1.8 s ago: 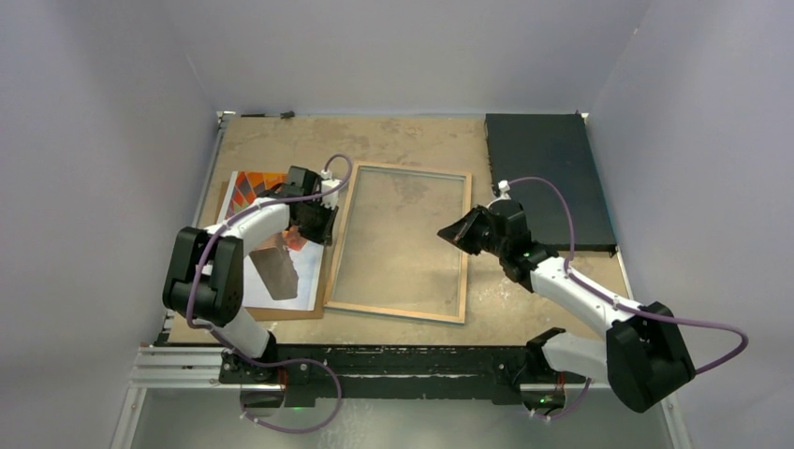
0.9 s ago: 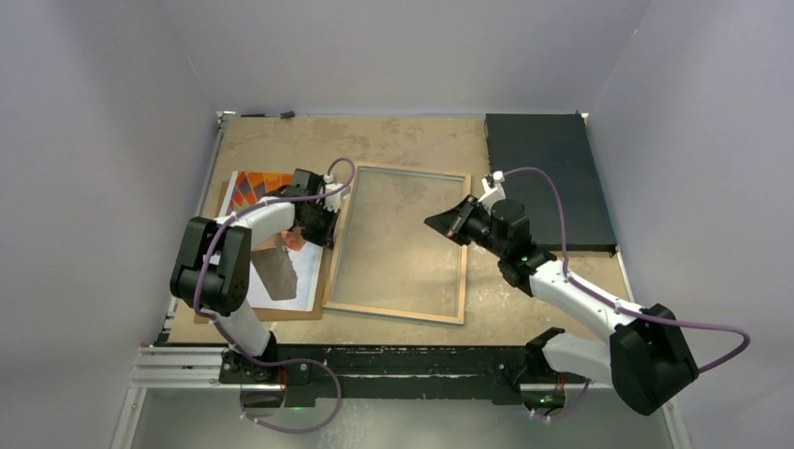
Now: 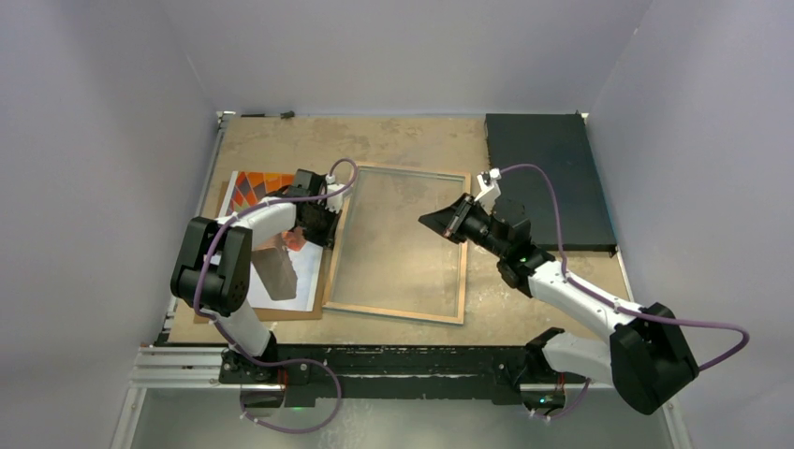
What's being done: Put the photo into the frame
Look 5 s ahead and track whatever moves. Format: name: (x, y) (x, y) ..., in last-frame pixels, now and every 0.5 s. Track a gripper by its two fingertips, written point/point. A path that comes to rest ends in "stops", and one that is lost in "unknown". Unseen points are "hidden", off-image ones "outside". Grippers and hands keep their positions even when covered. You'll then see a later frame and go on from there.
robot's right gripper: (420, 218)/(420, 218) (417, 216)/(417, 216) (418, 217)/(418, 217) (424, 221)/(424, 221) (429, 223)/(429, 223) (430, 222)/(430, 222) (432, 223)/(432, 223) (432, 223)/(432, 223) (432, 228)/(432, 229) (424, 232)/(440, 236) (418, 232)/(446, 238)

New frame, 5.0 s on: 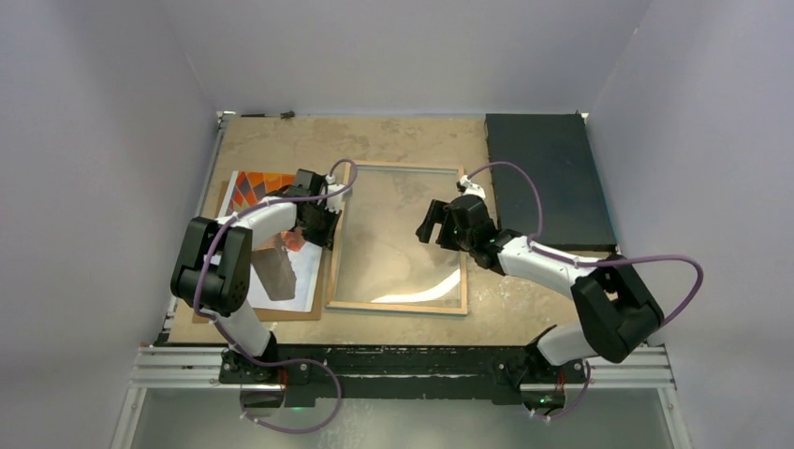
robot's right gripper: (418, 232)/(446, 237) (418, 233)/(450, 237) (422, 239)/(455, 242) (423, 239)/(456, 241) (426, 240)/(460, 241) (428, 238)/(462, 239) (437, 215)/(470, 221) (439, 216)/(469, 221) (450, 216)/(462, 218) stops

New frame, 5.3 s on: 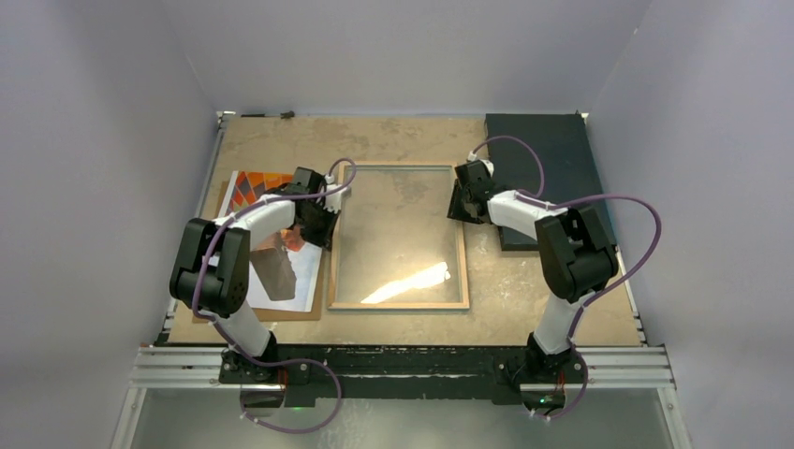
robot's left gripper: (330, 247)/(331, 248) (309, 209)/(311, 209) (196, 204)/(213, 205) (202, 238)/(203, 239) (205, 243)/(206, 243) stops
robot's right gripper: (452, 215)/(464, 217) (445, 190)/(469, 196) (293, 206)/(321, 201) (296, 238)/(322, 234) (307, 236)/(333, 234) (302, 234)/(328, 235) (302, 231)/(327, 234) (302, 230)/(326, 232) (301, 228)/(323, 228) (295, 225)/(315, 224) (306, 227)/(331, 227)

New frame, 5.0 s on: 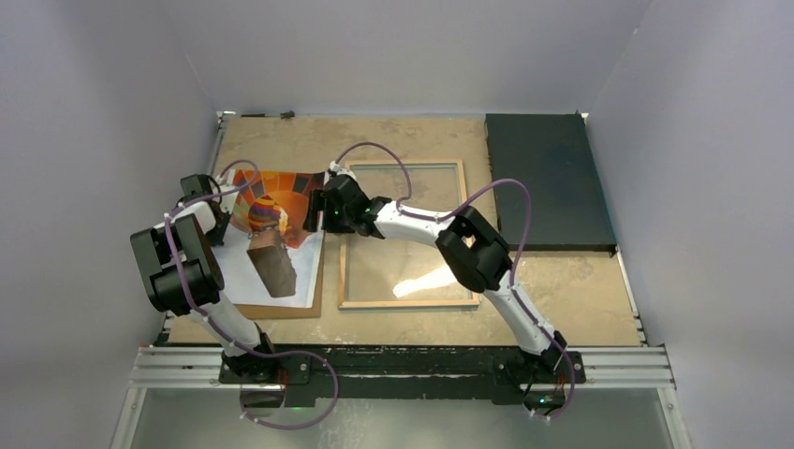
hot-air balloon photo: (269, 237) (269, 237) (269, 237) (269, 237) (268, 237) (267, 237) (266, 236) (284, 205) (327, 152) (349, 128) (340, 134)
robot's left gripper: (210, 245)/(211, 245) (210, 244)/(211, 245) (210, 245)/(211, 245) (210, 245)/(211, 245) (210, 245)/(211, 245) (210, 245)/(212, 245) (213, 244)/(214, 245) (219, 182)/(241, 191) (266, 179)/(290, 212) (279, 186)/(299, 225) (280, 182)/(298, 204)
robot's right gripper: (306, 227)/(331, 227) (303, 224)/(328, 224) (301, 224)/(325, 224) (301, 225)/(325, 225) (301, 226)/(324, 225) (285, 227)/(309, 223) (294, 231)/(300, 230) (307, 205)/(307, 205) (348, 122)/(348, 122) (354, 121)/(354, 121) (340, 125)/(340, 125)

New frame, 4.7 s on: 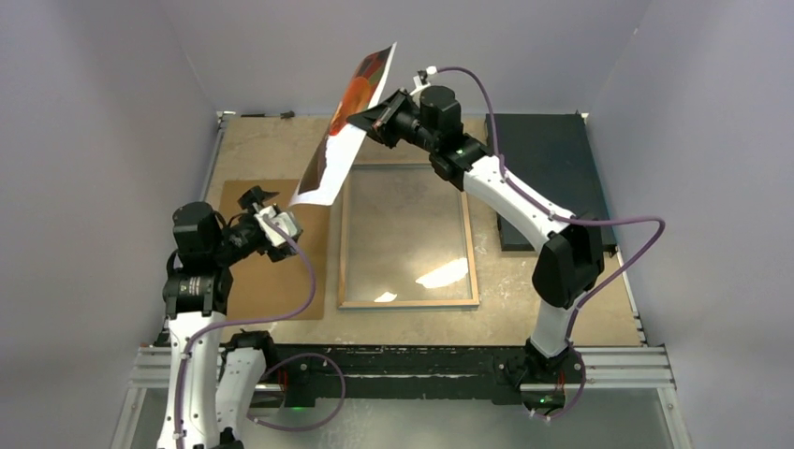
hot-air balloon photo: (344, 131) (337, 136) (335, 163) (345, 174) (350, 181) (355, 183) (339, 178) (376, 206) (404, 220) (402, 226) (403, 228)
robot's left gripper: (280, 193)/(302, 228) (284, 183)/(292, 192) (283, 182)/(284, 184) (287, 179)/(288, 180) (287, 182)/(288, 183) (284, 172)/(285, 174) (212, 111)/(260, 130) (177, 115)/(231, 119) (206, 138)/(253, 148) (217, 147)/(262, 161) (222, 154)/(265, 169)
robot's right gripper: (349, 120)/(349, 120) (341, 129)/(342, 130) (341, 134)/(357, 150) (388, 163)/(399, 124) (350, 196)/(352, 159) (358, 168)/(358, 168) (356, 160)/(356, 160) (406, 166)/(406, 166) (429, 180)/(429, 180) (435, 193)/(435, 193) (441, 199)/(441, 199)

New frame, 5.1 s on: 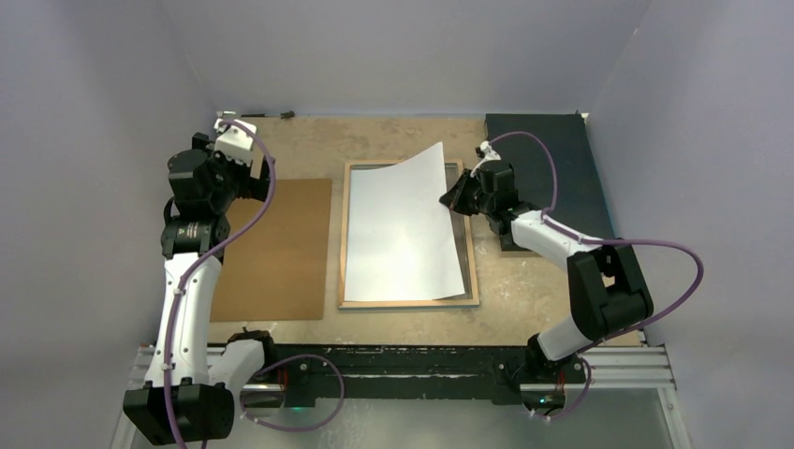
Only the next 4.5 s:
robot's left gripper: (222, 154)/(266, 169) (225, 158)/(268, 172) (226, 159)/(268, 174) (226, 159)/(269, 174) (228, 162)/(270, 176) (229, 174)/(270, 187) (172, 217)/(206, 222) (186, 240)/(198, 241) (158, 250)/(194, 250) (181, 267)/(193, 267)
robot's right gripper: (441, 199)/(441, 199) (445, 197)/(445, 197) (444, 196)/(444, 196) (439, 195)/(446, 196) (440, 190)/(470, 193) (387, 233)/(405, 227) (293, 250)/(321, 238) (294, 239)/(323, 233) (292, 235)/(323, 234) (278, 260)/(312, 253)

